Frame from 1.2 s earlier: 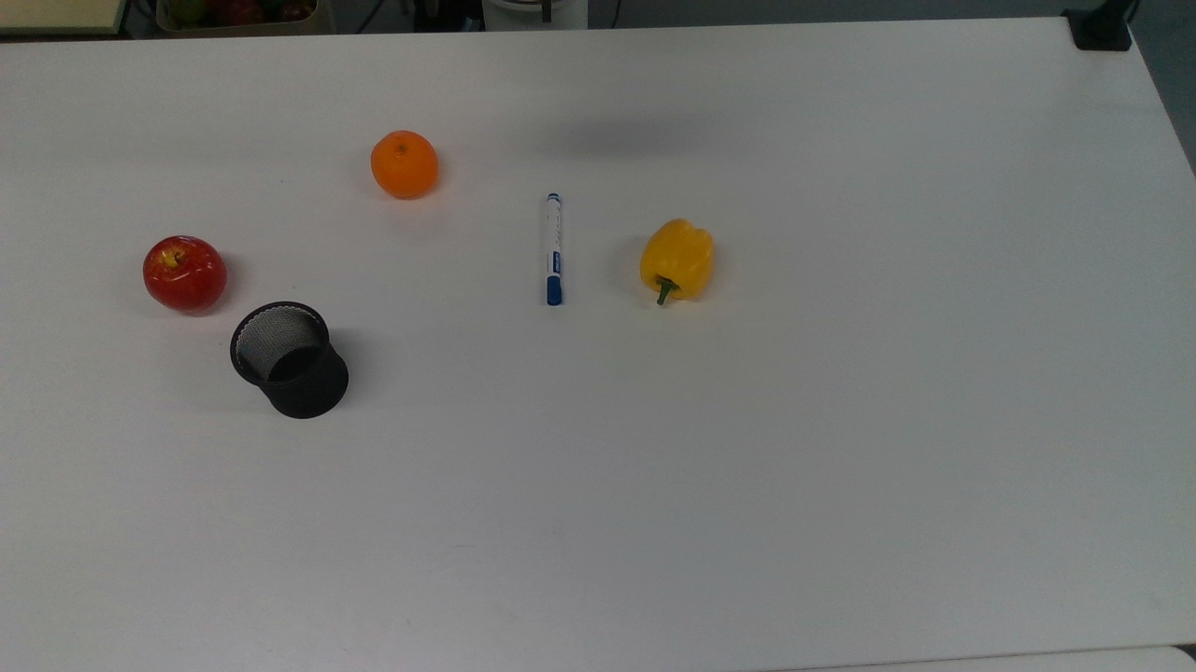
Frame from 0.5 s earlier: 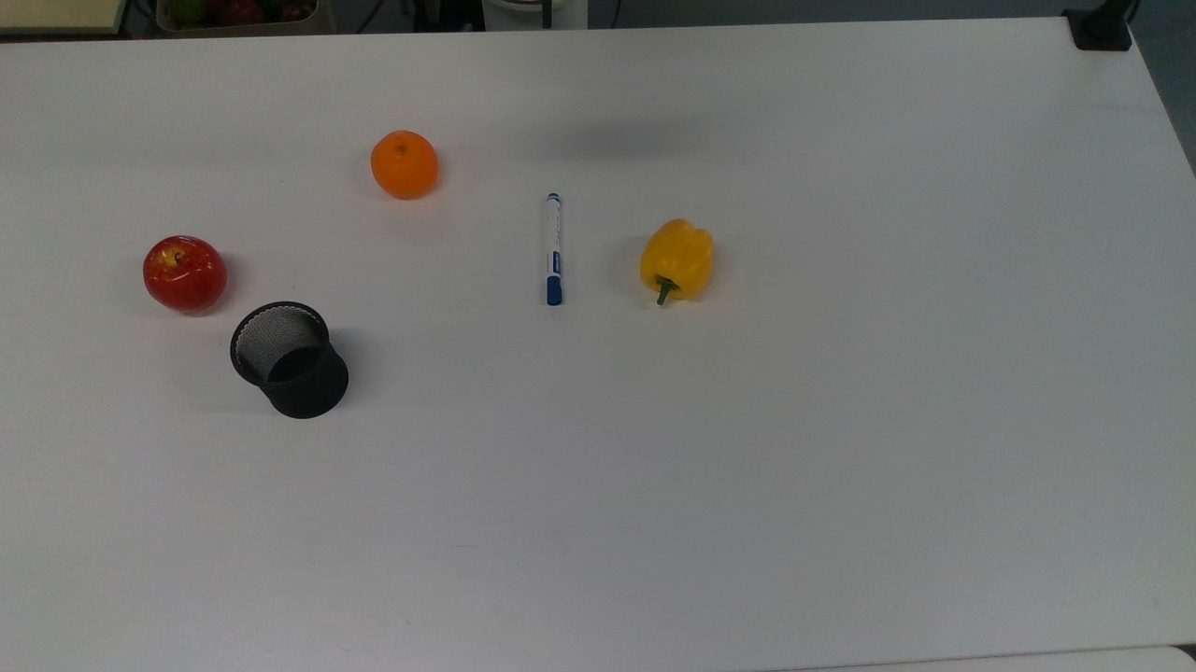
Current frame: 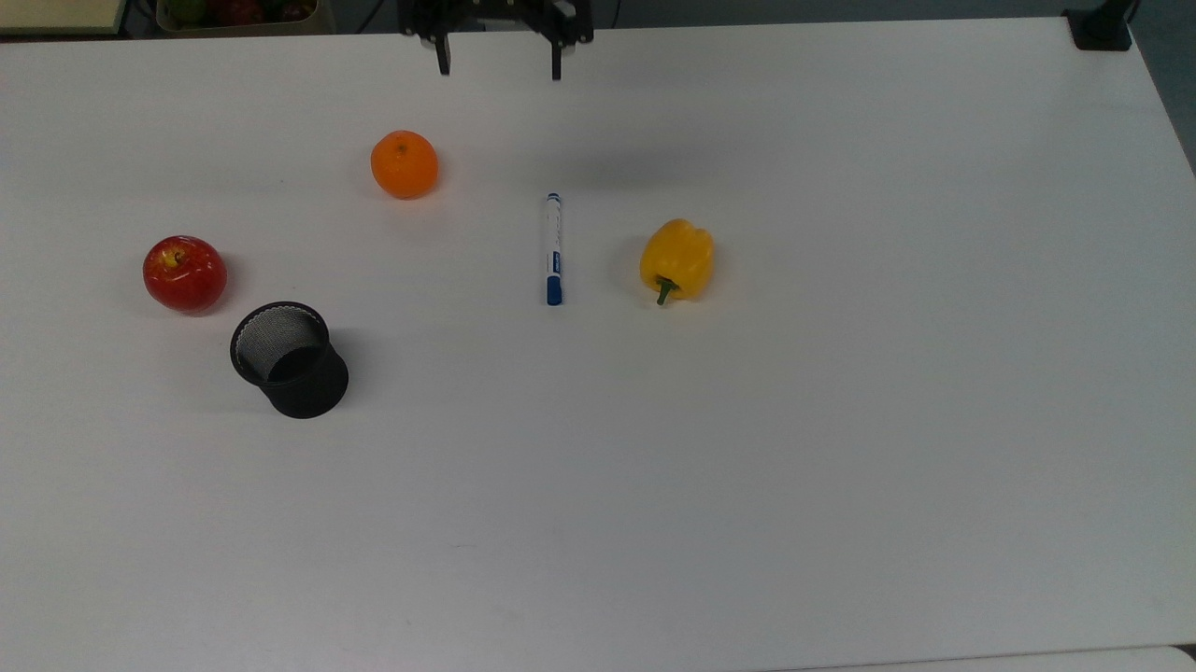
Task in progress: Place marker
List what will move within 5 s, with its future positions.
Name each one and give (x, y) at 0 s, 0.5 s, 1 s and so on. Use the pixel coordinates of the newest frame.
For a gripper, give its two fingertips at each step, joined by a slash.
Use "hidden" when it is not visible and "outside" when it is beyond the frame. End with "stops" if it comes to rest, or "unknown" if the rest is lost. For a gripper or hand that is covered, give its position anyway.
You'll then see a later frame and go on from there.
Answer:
white marker with blue cap: (553, 248) (553, 248) (553, 248) (553, 248) (553, 248) (556, 248) (559, 247) (555, 220) (531, 172) (461, 183) (344, 236)
gripper: (450, 72)/(550, 75) (474, 171)/(565, 171) (497, 233)/(579, 232) (504, 267)/(581, 265) (521, 281)/(576, 279) (543, 283)/(568, 282) (554, 283)/(568, 283) (550, 263)/(564, 262) (528, 191)/(545, 192) (443, 205)/(460, 208) (311, 262)/(328, 266)

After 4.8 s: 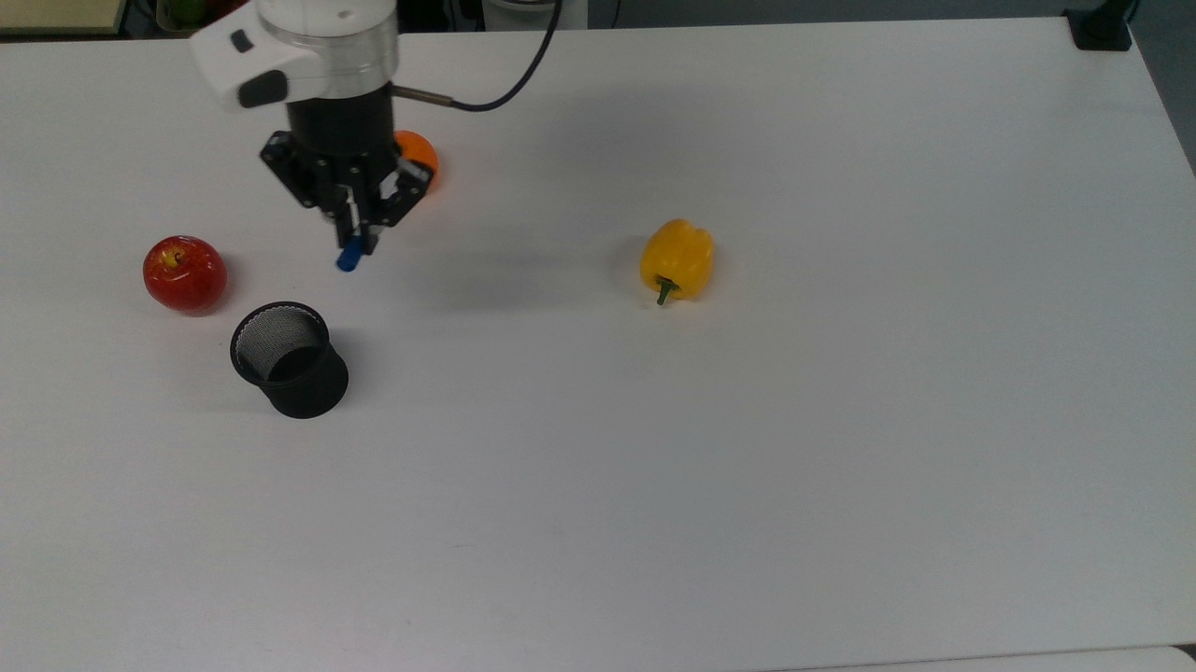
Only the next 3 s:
white marker with blue cap: (376, 217) (290, 268) (260, 317) (265, 357) (273, 375) (271, 359) (278, 362)
gripper: (352, 242)/(370, 246) (262, 286)/(280, 291) (227, 335)/(246, 340) (232, 377)/(249, 382) (225, 382)/(252, 390) (196, 360)/(288, 387) (234, 357)/(330, 381)

